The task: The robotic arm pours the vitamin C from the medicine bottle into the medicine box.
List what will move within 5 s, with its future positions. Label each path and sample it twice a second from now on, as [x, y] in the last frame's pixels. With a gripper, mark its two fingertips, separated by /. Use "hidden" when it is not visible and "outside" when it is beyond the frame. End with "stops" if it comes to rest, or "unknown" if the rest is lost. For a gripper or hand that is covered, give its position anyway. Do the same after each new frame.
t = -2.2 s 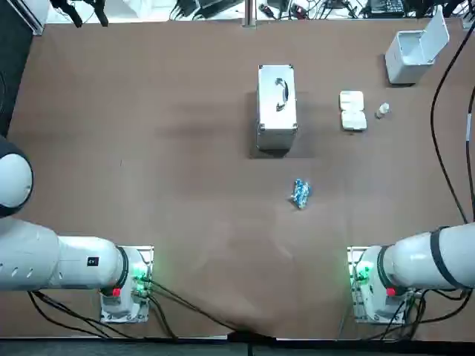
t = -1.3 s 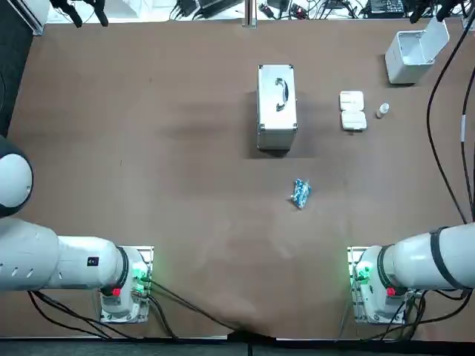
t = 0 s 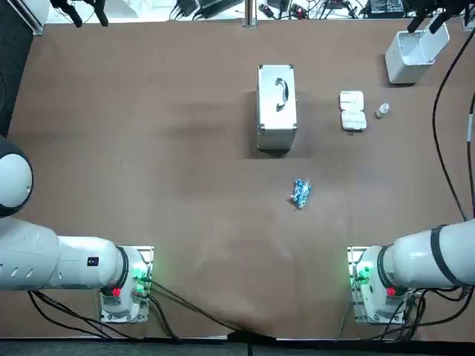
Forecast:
right gripper: [410, 31]/[432, 32] [413, 33]/[432, 27] [413, 41]/[426, 28] [418, 54]/[425, 40] [416, 74]/[421, 57] [410, 93]/[413, 74] [405, 107]/[408, 88] [398, 115]/[402, 97] [394, 117]/[398, 99] [390, 116]/[395, 98] [387, 115]/[391, 97]

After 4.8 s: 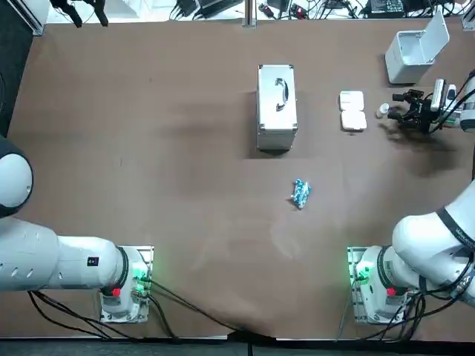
right gripper: [388, 115]/[393, 97] [386, 115]/[390, 97] [383, 115]/[388, 98] [381, 116]/[385, 98] [380, 116]/[384, 99] [379, 119]/[383, 102] [379, 114]/[384, 97] [381, 114]/[384, 98] [379, 115]/[383, 100] stops

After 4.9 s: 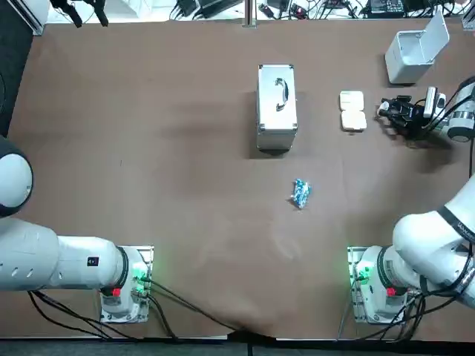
small white medicine bottle: [383, 109] [383, 109] [384, 104] [386, 99] [387, 94] [386, 88] [384, 88] [380, 89] [379, 87] [374, 86] [368, 85]
right gripper: [379, 113]/[381, 102] [379, 113]/[381, 102] [381, 108]/[384, 96] [381, 103]/[384, 92] [383, 98]/[386, 87] [382, 93]/[384, 81] [379, 93]/[382, 81] [376, 95]/[378, 84] [376, 94]/[377, 82] [371, 94]/[372, 81] [365, 93]/[367, 80]

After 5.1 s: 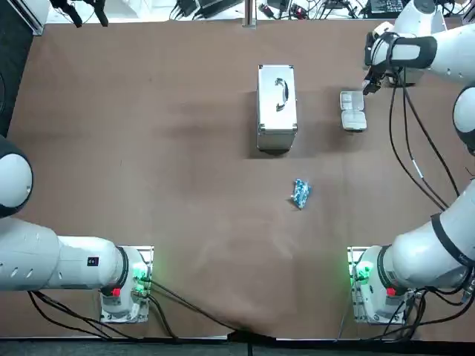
small white medicine bottle: [367, 85] [364, 86] [363, 90] [360, 95] [359, 97] [354, 103] [354, 103] [354, 105] [354, 107] stops
right gripper: [364, 93]/[366, 80] [362, 93]/[364, 80] [362, 96]/[363, 83] [360, 102]/[360, 89] [359, 104]/[360, 91] [354, 109]/[355, 96] [354, 109]/[355, 96] [354, 111]/[355, 99] [354, 113]/[355, 100] stops

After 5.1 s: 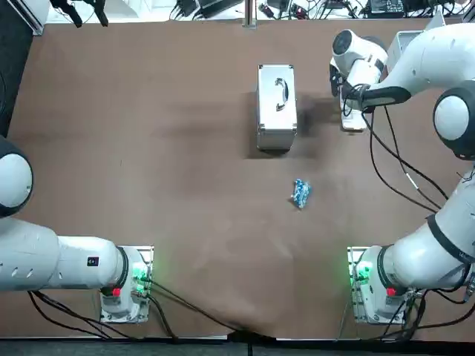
small white medicine bottle: [355, 110] [359, 96] [364, 84] [374, 77] [379, 80] [383, 83] [385, 88] [388, 94] [387, 100] [385, 105] [386, 110]
right gripper: [355, 116]/[355, 103] [358, 103]/[359, 90] [362, 91]/[364, 78] [372, 85]/[373, 72] [377, 89]/[378, 75] [379, 90]/[380, 78] [381, 95]/[383, 82] [383, 99]/[385, 86] [382, 105]/[384, 92] [381, 110]/[383, 97] [382, 115]/[384, 102]

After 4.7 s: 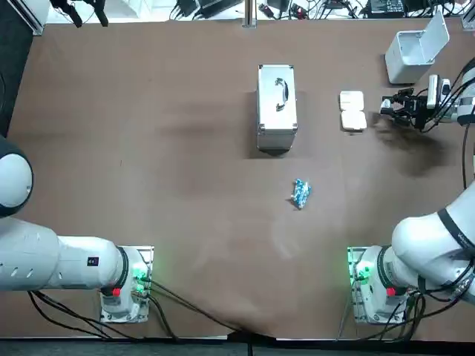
right gripper: [381, 111]/[383, 99] [383, 116]/[385, 104] [382, 116]/[384, 104] [380, 117]/[382, 105] [380, 119]/[382, 105] [381, 120]/[385, 102] [389, 113]/[393, 94] [397, 104]/[401, 87] [405, 94]/[409, 80] [407, 82]/[413, 71] [403, 74]/[416, 68]

